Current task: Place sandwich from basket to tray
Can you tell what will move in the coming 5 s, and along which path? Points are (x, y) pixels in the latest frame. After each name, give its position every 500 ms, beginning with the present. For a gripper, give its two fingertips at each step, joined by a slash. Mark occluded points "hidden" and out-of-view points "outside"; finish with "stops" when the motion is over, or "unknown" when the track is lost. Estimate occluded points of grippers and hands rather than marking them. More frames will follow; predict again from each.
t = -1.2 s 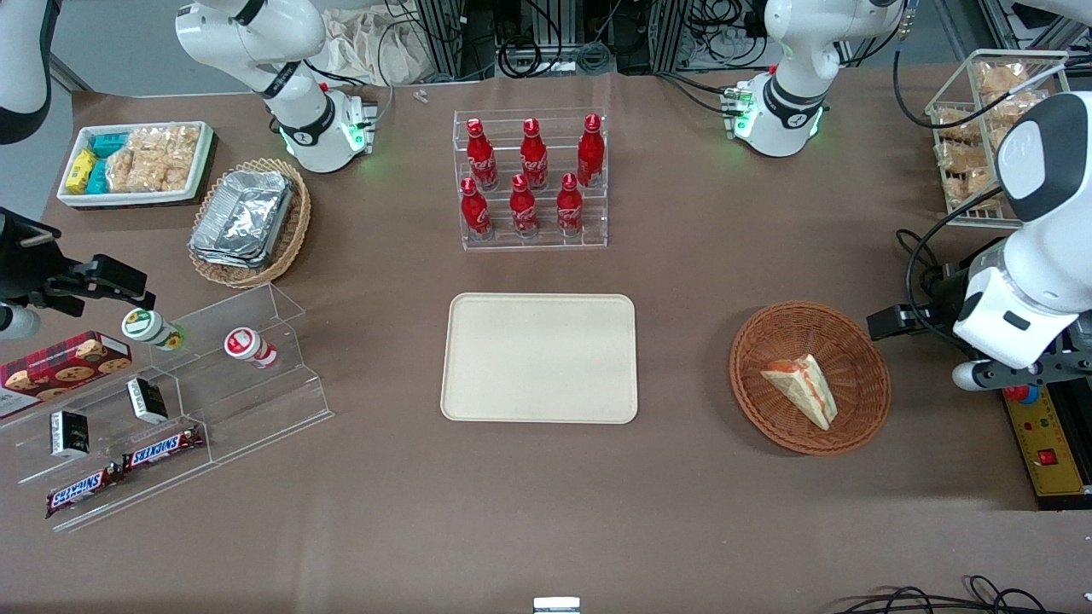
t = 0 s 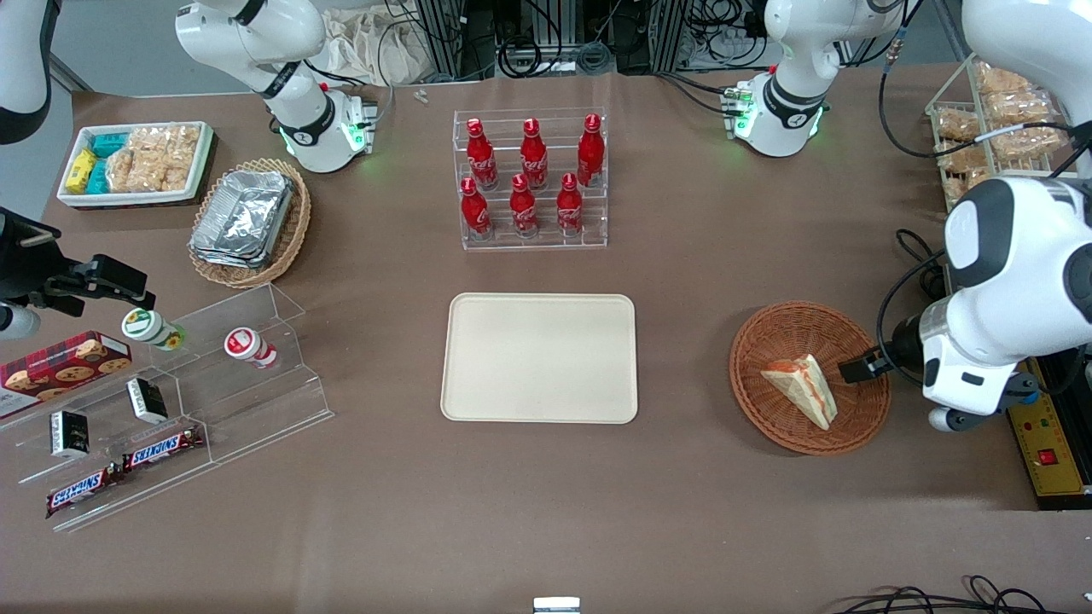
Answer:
triangular wrapped sandwich: (802, 387) (802, 387) (802, 387) (802, 387) (804, 387) (824, 381) (845, 375) (851, 368) (730, 360) (660, 362) hidden
gripper: (848, 379)/(896, 353) (827, 400)/(862, 364) (809, 398)/(840, 363) (802, 394)/(833, 361) (797, 393)/(821, 366) (804, 395)/(810, 386) (842, 387)/(848, 380) (846, 361)/(855, 357) (736, 354)/(745, 351) (635, 346)/(644, 345) (617, 344)/(625, 343)

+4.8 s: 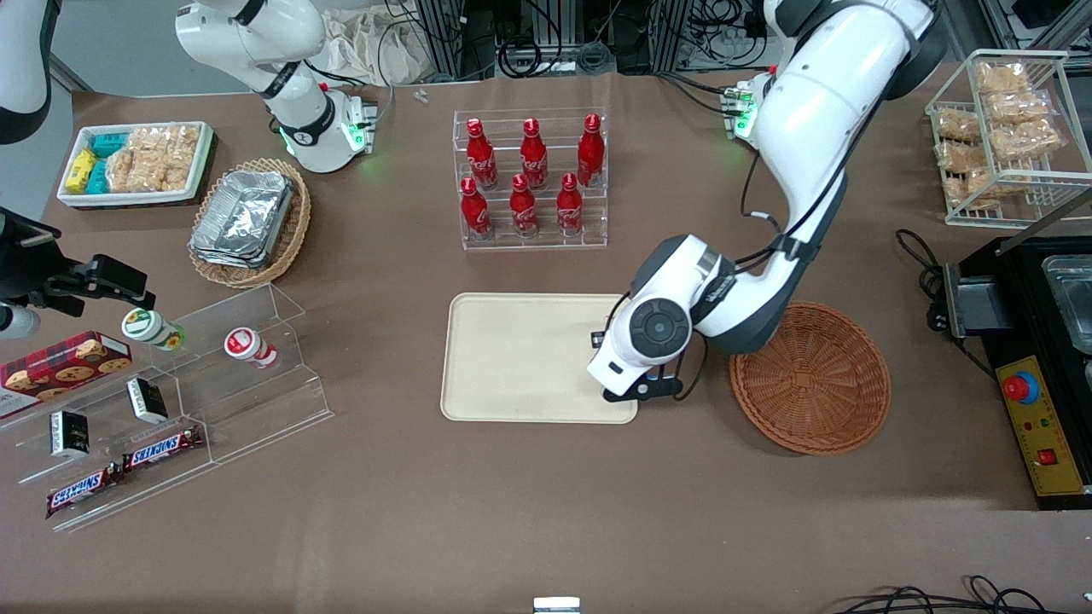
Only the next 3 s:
gripper: (620, 343)/(628, 342) (616, 342)/(623, 342) (614, 342)/(623, 342) (601, 350)/(640, 346) (652, 385)/(704, 373) (736, 356)/(791, 337) (805, 322)/(864, 305)

